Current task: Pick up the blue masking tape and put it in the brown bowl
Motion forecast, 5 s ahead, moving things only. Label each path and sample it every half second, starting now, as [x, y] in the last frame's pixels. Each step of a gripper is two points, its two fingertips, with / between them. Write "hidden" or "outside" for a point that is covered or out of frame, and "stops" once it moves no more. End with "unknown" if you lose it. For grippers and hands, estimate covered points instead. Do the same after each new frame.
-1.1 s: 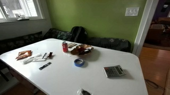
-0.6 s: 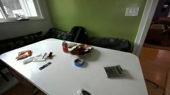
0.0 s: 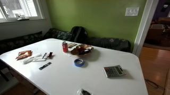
gripper: [163, 11]/[162, 12] [157, 10]/[156, 11] [127, 18]/[129, 20] [106, 30]/[109, 34] [100, 34]/[103, 38] [106, 42]/[105, 46] [100, 49]/[94, 53] [98, 49]/[91, 53] [95, 57]/[87, 59] [90, 60]/[81, 62] [88, 62]/[82, 63]

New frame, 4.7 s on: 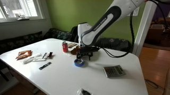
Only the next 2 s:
blue masking tape roll: [79, 63] [79, 63] [76, 63] [80, 58] [83, 53]
gripper: [89, 60]/[81, 62] [87, 62]/[82, 63] [82, 61]/[80, 61] [77, 51]/[76, 52] [87, 48]/[86, 48]

